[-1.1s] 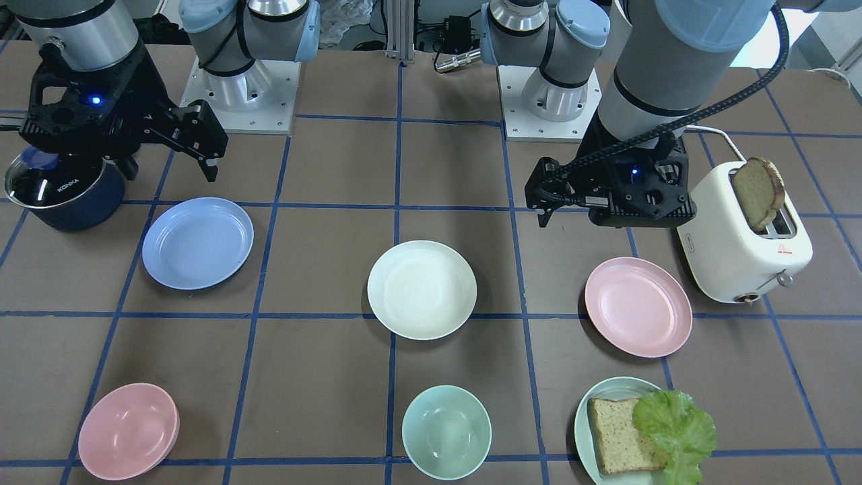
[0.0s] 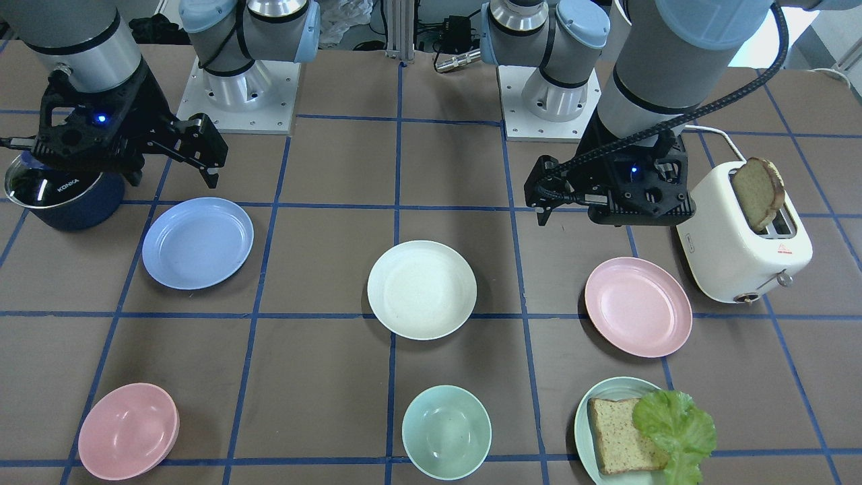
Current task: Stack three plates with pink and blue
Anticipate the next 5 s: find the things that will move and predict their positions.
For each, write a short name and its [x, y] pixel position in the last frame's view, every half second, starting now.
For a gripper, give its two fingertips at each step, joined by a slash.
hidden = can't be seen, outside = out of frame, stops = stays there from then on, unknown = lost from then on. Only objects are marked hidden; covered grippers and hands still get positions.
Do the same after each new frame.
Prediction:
pink plate: [638, 306] [638, 306] [638, 306] [638, 306] [638, 306] [633, 311] [627, 315] [592, 317] [522, 308] [473, 297] [447, 293]
blue plate: [198, 243] [198, 243] [198, 243] [198, 243] [198, 243] [198, 243] [198, 243] [197, 245] [184, 238] [170, 232] [163, 233]
robot's left gripper: [612, 221]/[543, 220] [610, 220]/[542, 220] [609, 234]/[544, 234] [599, 291]/[545, 291] [602, 313]/[555, 315] [594, 312]/[564, 313] [582, 314]/[575, 314] [551, 312]/[547, 313] [479, 306]/[476, 306] [398, 290]/[395, 290] [373, 275]/[368, 275]
robot's right gripper: [213, 184]/[143, 182] [203, 208]/[144, 203] [179, 231]/[131, 226] [173, 242]/[128, 240] [169, 246]/[127, 245] [165, 245]/[138, 245] [157, 245]/[141, 245] [153, 244]/[152, 244] [134, 233]/[132, 233] [106, 225]/[104, 225] [100, 227]/[98, 227]

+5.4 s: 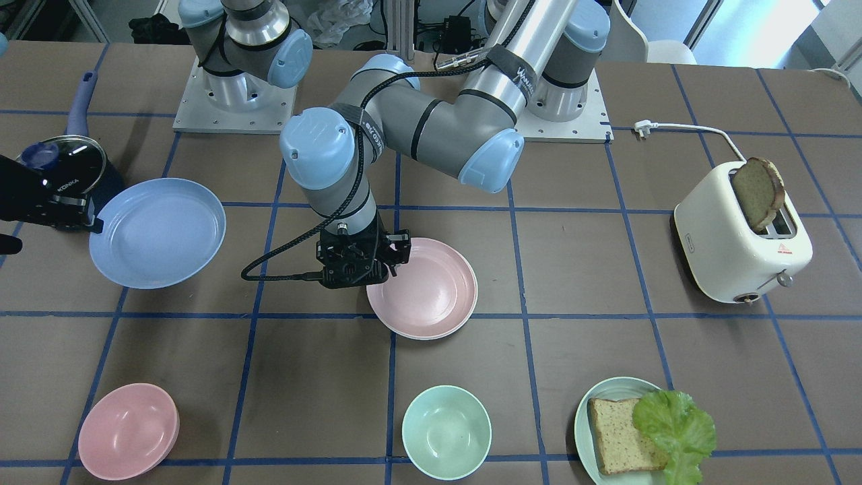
blue plate: [158, 233] [190, 236] [241, 248] [321, 272] [369, 279] [406, 284] [410, 285] [415, 287] stops
robot's left gripper: [392, 273]/[363, 277] [435, 271]/[377, 272] [502, 236]/[439, 234] [541, 212]/[479, 208] [559, 212]/[497, 209] [563, 211]/[501, 209] stops
robot's right gripper: [101, 229]/[99, 229] [112, 232]/[110, 232] [176, 236]/[174, 236] [270, 266]/[268, 265] [333, 273]/[331, 273] [353, 272]/[351, 271] [358, 273]/[357, 273] [361, 273]/[356, 273] [357, 287]/[335, 285] [264, 285]/[223, 286] [231, 207]/[168, 212]

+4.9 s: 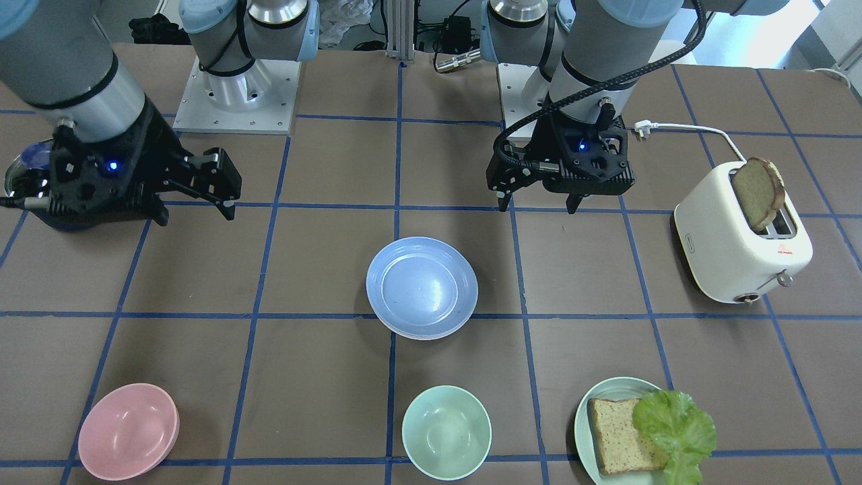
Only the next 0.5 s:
robot's right gripper: [231, 219]/[171, 224] [213, 202]/[136, 205]

